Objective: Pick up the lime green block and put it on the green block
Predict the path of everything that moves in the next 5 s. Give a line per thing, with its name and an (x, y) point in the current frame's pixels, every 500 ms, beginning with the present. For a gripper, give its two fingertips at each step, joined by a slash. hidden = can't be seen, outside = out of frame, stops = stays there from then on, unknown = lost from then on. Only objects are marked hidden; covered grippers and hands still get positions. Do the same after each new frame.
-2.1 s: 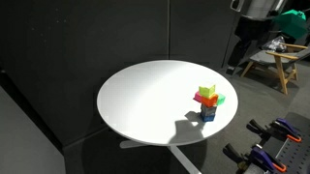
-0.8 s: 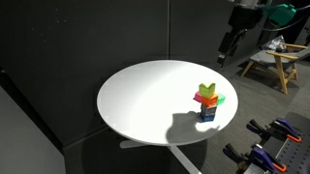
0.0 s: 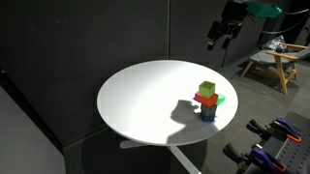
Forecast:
gripper: (224, 49)/(211, 51) (224, 58)/(209, 60) (221, 65)/(207, 67) (222, 70)/(208, 74) (224, 72)/(211, 77) (224, 72)/(211, 77) (223, 73)/(210, 78) (219, 77)/(206, 83) (215, 80)/(203, 86) (214, 83)/(203, 89) (213, 85)/(203, 92)

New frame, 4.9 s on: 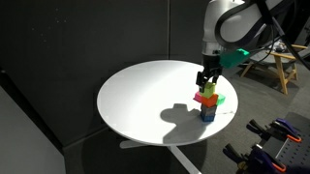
lime green block: (207, 89) (206, 89) (208, 83) (216, 78) (221, 76) (221, 79) (220, 80) (220, 84) (222, 87) stops
gripper: (214, 84)/(203, 91) (211, 87)/(204, 91) (213, 81)/(206, 85) (220, 77)/(213, 79) (225, 76)/(218, 77) (226, 79)/(218, 80) (224, 81)/(217, 82) (225, 85)/(217, 86) (226, 88)/(219, 89) stops

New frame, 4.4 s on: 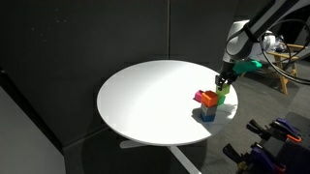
gripper: (227, 88)/(220, 90) (225, 88)/(218, 90) (223, 89)/(217, 91) (223, 90)/(216, 92) (223, 90)/(216, 92) (225, 88)/(215, 92) (225, 87)/(214, 91) (224, 84)/(213, 87) (230, 79)/(217, 83) (233, 75)/(221, 80) (240, 74)/(228, 80)

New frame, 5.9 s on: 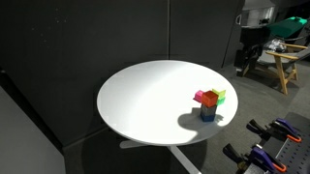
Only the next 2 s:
gripper: (252, 69)/(240, 76) (254, 64)/(242, 70) (257, 59)/(245, 64) (259, 56)/(249, 62) (259, 56)/(249, 62)

